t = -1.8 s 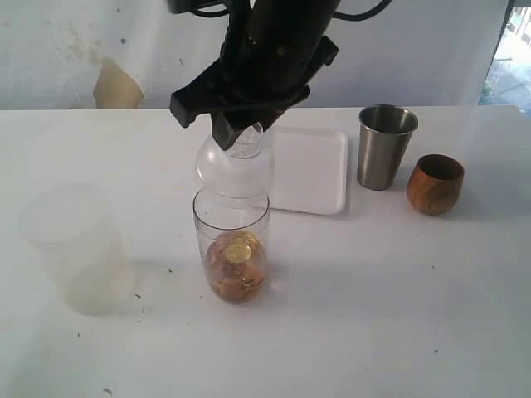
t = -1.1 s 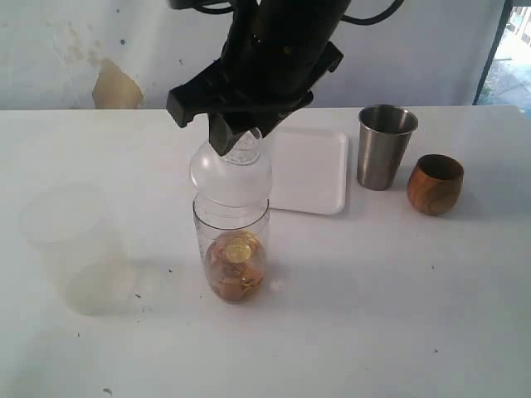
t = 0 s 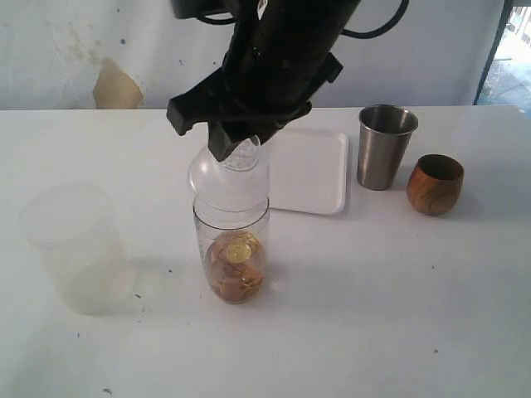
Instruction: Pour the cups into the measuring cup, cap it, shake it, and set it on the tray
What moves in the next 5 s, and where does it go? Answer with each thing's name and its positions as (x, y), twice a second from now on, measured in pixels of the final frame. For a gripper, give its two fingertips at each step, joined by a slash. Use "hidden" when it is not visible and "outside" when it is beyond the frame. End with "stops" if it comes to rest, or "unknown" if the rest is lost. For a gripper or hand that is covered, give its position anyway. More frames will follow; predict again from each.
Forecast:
clear domed shaker lid: (231, 175) (230, 180) (226, 183) (231, 185) (228, 173) (234, 184) (237, 190) (236, 197) (234, 198) (230, 194) (271, 242)
robot's right gripper: (215, 152)/(252, 138) (218, 157)/(254, 143) (215, 165)/(250, 151) (219, 165)/(254, 151) (217, 154)/(253, 139) (227, 160)/(263, 145) (226, 170)/(262, 154) (226, 179)/(261, 164) (226, 184)/(260, 168) (219, 177)/(253, 162) (216, 180)/(256, 161)

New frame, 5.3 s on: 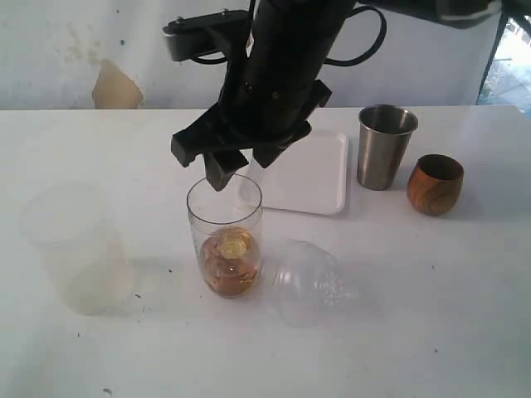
clear domed shaker lid: (306, 283) (400, 391) (415, 390) (417, 389) (388, 318) (340, 199) (225, 177) (207, 153) (240, 177) (250, 192) (259, 189)
robot's right gripper: (215, 183)/(258, 161) (335, 180)/(376, 153) (405, 300)/(452, 272) (419, 387)/(466, 359) (419, 396)/(452, 375) (337, 187)/(373, 173) (218, 166)/(254, 153) (208, 149)/(245, 137) (246, 167)/(287, 154) (255, 203)/(292, 187) (250, 193)/(287, 178)

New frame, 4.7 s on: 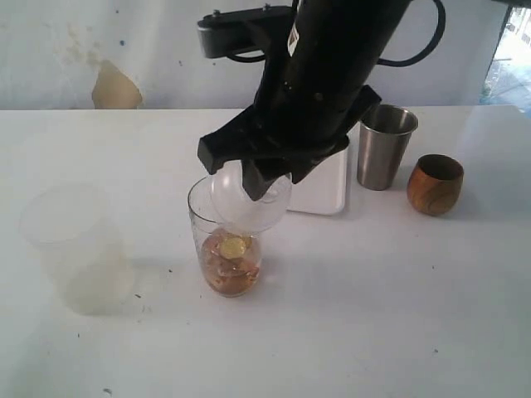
clear domed shaker lid: (251, 196) (264, 185) (328, 184) (361, 232) (373, 278) (371, 278) (368, 275) (366, 269) (361, 218) (321, 165) (256, 161)
robot's right gripper: (251, 192)/(289, 176) (246, 189)/(283, 173) (333, 171)/(368, 148) (378, 270)/(407, 254) (354, 266)/(397, 240) (351, 276)/(400, 253) (348, 285)/(397, 265) (349, 286)/(397, 265) (349, 238)/(402, 218) (304, 156)/(364, 137) (221, 189)/(281, 165)

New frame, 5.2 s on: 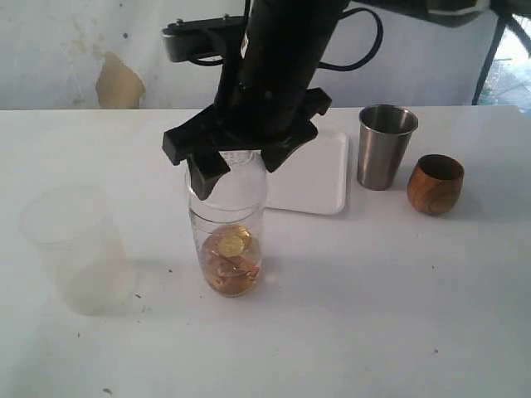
robot's right gripper: (202, 191)/(264, 166) (201, 191)/(260, 168) (202, 194)/(261, 171) (201, 200)/(259, 176) (198, 194)/(256, 169) (196, 184)/(254, 159) (205, 200)/(262, 174) (205, 200)/(261, 173) (195, 204)/(268, 166) (187, 178)/(262, 141) (205, 119)/(238, 106)

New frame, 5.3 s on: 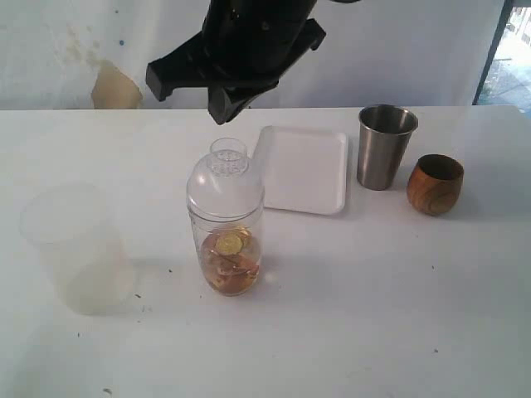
robot's right gripper: (219, 116)/(220, 116) (217, 144)/(217, 144) (211, 162)/(211, 162) (210, 145)/(211, 144) (208, 156)/(208, 156) (231, 55)/(231, 55) outside (346, 208)/(355, 200) (264, 267)/(333, 215) (230, 286)/(293, 227) (223, 274)/(287, 220)

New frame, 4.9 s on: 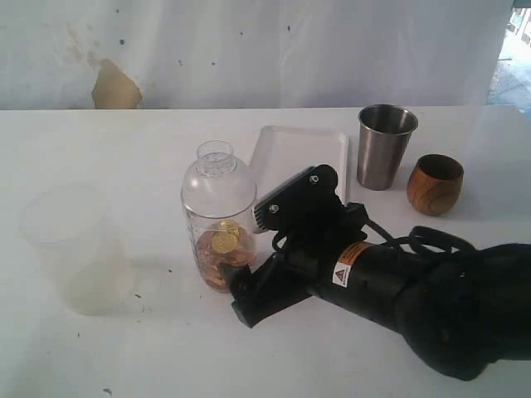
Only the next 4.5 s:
clear domed shaker lid: (218, 184) (218, 184) (218, 184) (216, 181) (224, 141) (242, 82) (251, 74) (225, 92) (191, 111) (156, 105)
clear measuring cup with amber liquid: (222, 235) (222, 235) (222, 235) (221, 234) (229, 203) (243, 158) (249, 154) (239, 165) (224, 174) (206, 154)
robot's right gripper: (224, 273)/(289, 218) (206, 277)/(267, 222) (180, 259)/(240, 210) (170, 244)/(234, 203) (188, 226)/(243, 198) (201, 164)/(257, 136) (197, 146)/(254, 122) (194, 158)/(251, 134) (179, 165)/(226, 121) (163, 164)/(184, 102)

